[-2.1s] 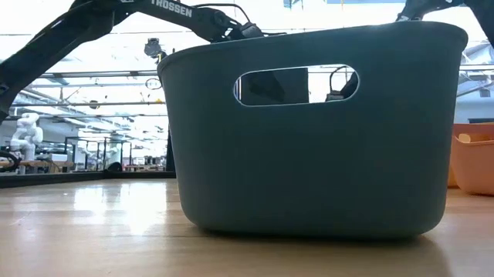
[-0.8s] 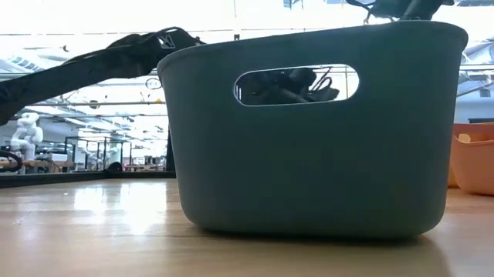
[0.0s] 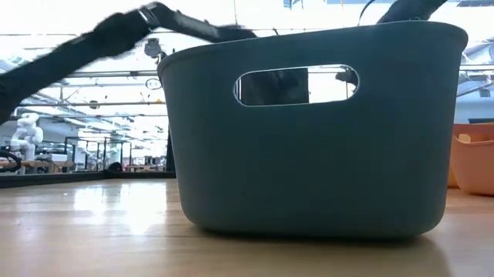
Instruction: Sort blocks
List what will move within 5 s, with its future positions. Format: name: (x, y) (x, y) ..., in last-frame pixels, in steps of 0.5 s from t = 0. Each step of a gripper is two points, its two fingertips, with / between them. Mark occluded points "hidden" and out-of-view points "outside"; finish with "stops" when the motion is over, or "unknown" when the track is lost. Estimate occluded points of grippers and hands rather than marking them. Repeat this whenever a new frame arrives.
left gripper: (292, 145)/(281, 146) (224, 135)/(214, 138) (182, 138)/(172, 142) (171, 137)/(161, 141) (186, 142)/(175, 147) (201, 147)/(189, 153) (202, 161)/(191, 165) (201, 166)/(193, 169) (267, 114)/(261, 118) (351, 122)/(345, 126) (370, 140)/(363, 144)
right gripper: (341, 129)/(350, 131) (317, 155)/(327, 156) (306, 147)/(314, 149) (303, 126)/(311, 128) (298, 125)/(306, 127) (293, 123)/(302, 126) (337, 87)/(346, 89) (384, 81)/(393, 83) (398, 89)/(407, 91) (395, 89)/(404, 91) (392, 88)/(401, 89)

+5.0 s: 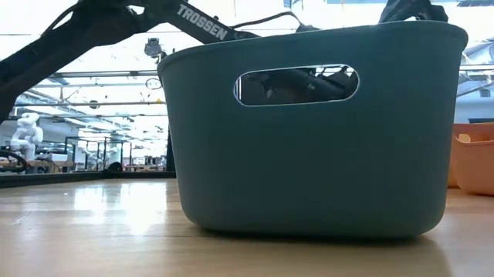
dark green basket: (313, 131) (313, 131) (313, 131) (313, 131) (313, 131) (313, 131) (313, 131) (319, 130) (334, 128) (349, 126) (355, 125)
left gripper: (370, 140)/(363, 144) (370, 140)/(361, 144) (369, 138)/(358, 142) (374, 140)/(363, 144) (379, 139)/(368, 144) (361, 102)/(349, 108) (335, 75)/(320, 82) (317, 68)/(300, 75) (309, 59)/(293, 66) (300, 51)/(287, 57) (295, 47)/(286, 52)
right gripper: (392, 88)/(401, 89) (394, 86)/(403, 88) (395, 79)/(404, 81) (391, 51)/(399, 53) (385, 26)/(393, 28) (417, 30)/(425, 31) outside outside outside outside outside

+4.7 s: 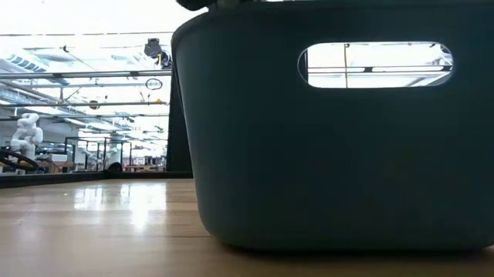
left gripper: (297, 48)/(284, 54) (294, 46)/(287, 51) (355, 74)/(346, 78) outside outside (189, 42)/(178, 54) (187, 62)/(179, 74) (174, 69)/(168, 81) (161, 77)/(157, 89) (149, 89)/(147, 99) (145, 113)/(143, 118)
right gripper: outside outside outside outside outside (380, 86)/(389, 89) (382, 96)/(391, 99) (389, 102)/(398, 105) (396, 109)/(404, 111) (401, 114)/(408, 116) (400, 115)/(404, 117)

